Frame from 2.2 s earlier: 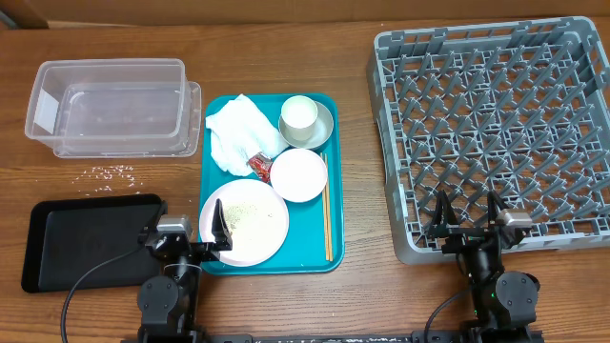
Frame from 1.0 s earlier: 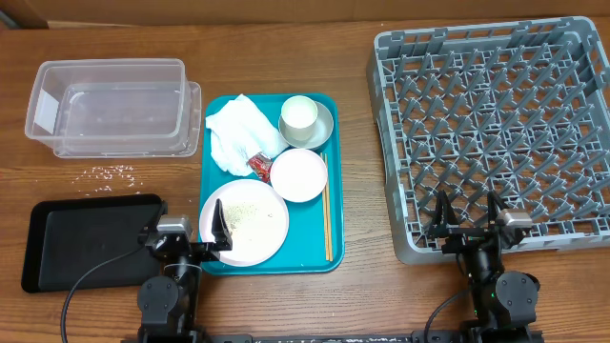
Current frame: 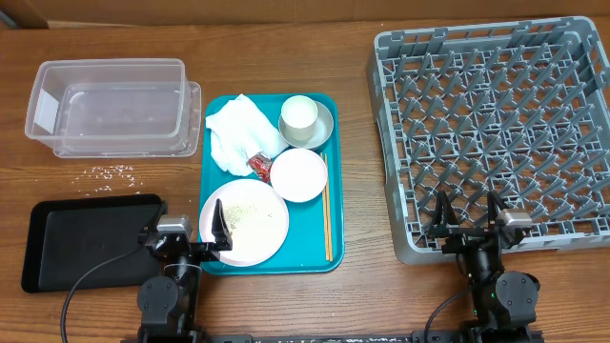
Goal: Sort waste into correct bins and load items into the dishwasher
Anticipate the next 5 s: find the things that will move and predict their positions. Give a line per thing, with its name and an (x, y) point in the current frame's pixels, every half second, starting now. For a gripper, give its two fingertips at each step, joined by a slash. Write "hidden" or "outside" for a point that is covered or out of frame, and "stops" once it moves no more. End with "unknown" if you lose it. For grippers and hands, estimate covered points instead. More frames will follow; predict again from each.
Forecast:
robot's left gripper: (167, 203)/(217, 200) (167, 203)/(217, 200) (167, 203)/(217, 200) (167, 203)/(217, 200) (167, 203)/(217, 200) (167, 203)/(217, 200) (167, 203)/(217, 200) (167, 203)/(217, 200) (167, 203)/(217, 200) (221, 203)/(247, 208) (217, 191)/(251, 210)

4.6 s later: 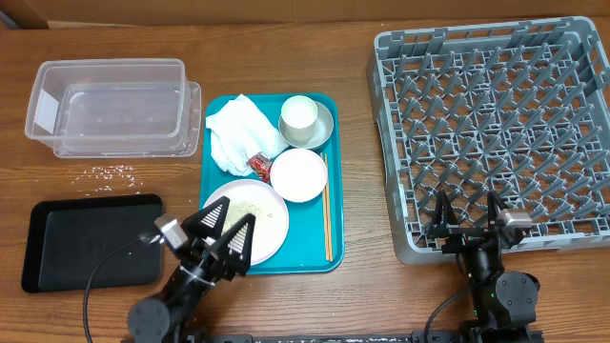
white paper napkin: (242, 135) (242, 135) (242, 135) (242, 135) (242, 135) (242, 137) (242, 139) (223, 126) (191, 104) (159, 81) (141, 106)
robot's left gripper: (226, 198)/(250, 213) (211, 184)/(251, 200) (214, 124)/(259, 119) (205, 127)/(254, 117) (239, 143)/(264, 136) (247, 151)/(261, 147) (249, 145)/(256, 143) (254, 136)/(254, 136) (246, 98)/(246, 98) (145, 80)/(145, 79) (105, 82)/(107, 77)

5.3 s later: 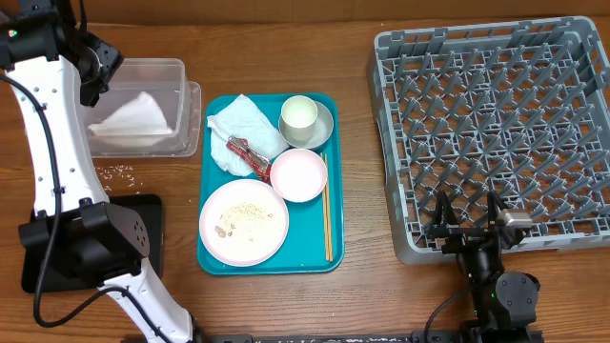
white paper napkin: (245, 135) (245, 135) (245, 135) (245, 135) (246, 137) (247, 139) (225, 114) (203, 89) (171, 73) (131, 88) (140, 99)
robot's left gripper: (97, 92)/(112, 68) (159, 87)/(183, 72) (225, 91)/(252, 84) (237, 97)/(260, 90) (245, 119)/(264, 113) (254, 123)/(254, 123) (251, 102)/(251, 102) (238, 65)/(238, 65) (121, 44)/(121, 44) (116, 63)/(116, 63) (105, 95)/(122, 68)

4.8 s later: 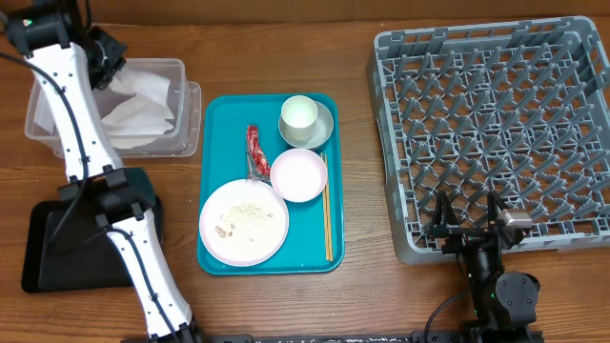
white paper napkin: (141, 91) (139, 111) stops
red wrapper: (256, 153) (256, 153) (256, 153) (256, 153) (256, 153) (256, 153) (255, 157) (240, 143) (172, 82) (110, 114) (114, 118)
robot's left gripper: (111, 79)/(118, 69) (119, 83)/(133, 56) (195, 44)/(225, 26) (215, 98)/(250, 87) (241, 144)/(272, 138) (236, 158)/(258, 152) (244, 165)/(253, 163) (245, 140)/(245, 140) (139, 76)/(139, 76) (81, 121)/(103, 82) (39, 147)/(59, 100)

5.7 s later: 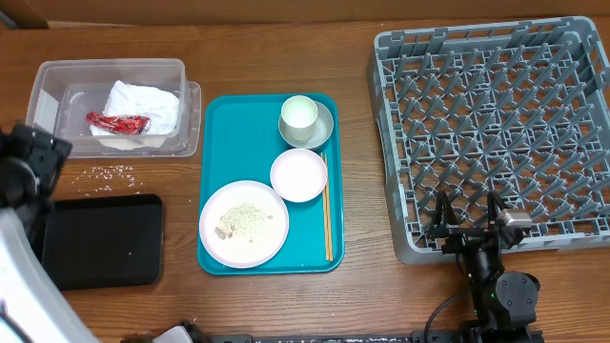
robot's left gripper: (33, 210)/(56, 154) (52, 241)/(80, 181) (60, 231)/(88, 176) (56, 238)/(78, 182) (29, 273)/(33, 211) stops
robot's right gripper: (442, 192)/(489, 192) (442, 192)/(489, 192) (442, 192)/(490, 192) (428, 202)/(448, 188) (466, 203)/(482, 173) (385, 125)/(421, 112) (263, 188)/(307, 167) (230, 187)/(270, 168) (256, 161)/(285, 162) (268, 167)/(289, 169) (270, 175)/(286, 176)

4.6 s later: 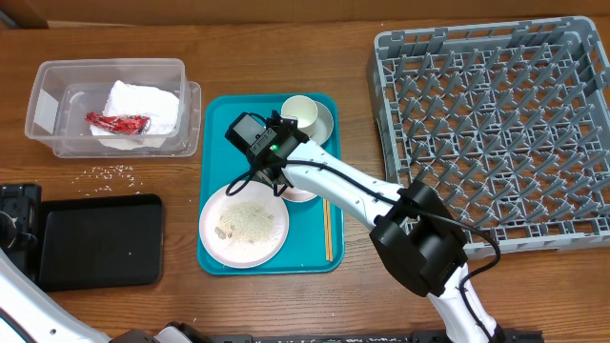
small pink bowl: (298, 175) (298, 175) (306, 153) (314, 119) (435, 66) (458, 82) (468, 104) (477, 125) (478, 133) stops
robot's right gripper: (269, 168)/(289, 170) (272, 177)/(284, 177) (277, 168)/(277, 168) (293, 113)/(293, 113) (454, 39)/(454, 39) (471, 67)/(471, 67) (487, 90)/(487, 93) (520, 88)/(527, 99) (465, 104)/(474, 108) (509, 136)/(509, 136) (449, 101)/(462, 107)

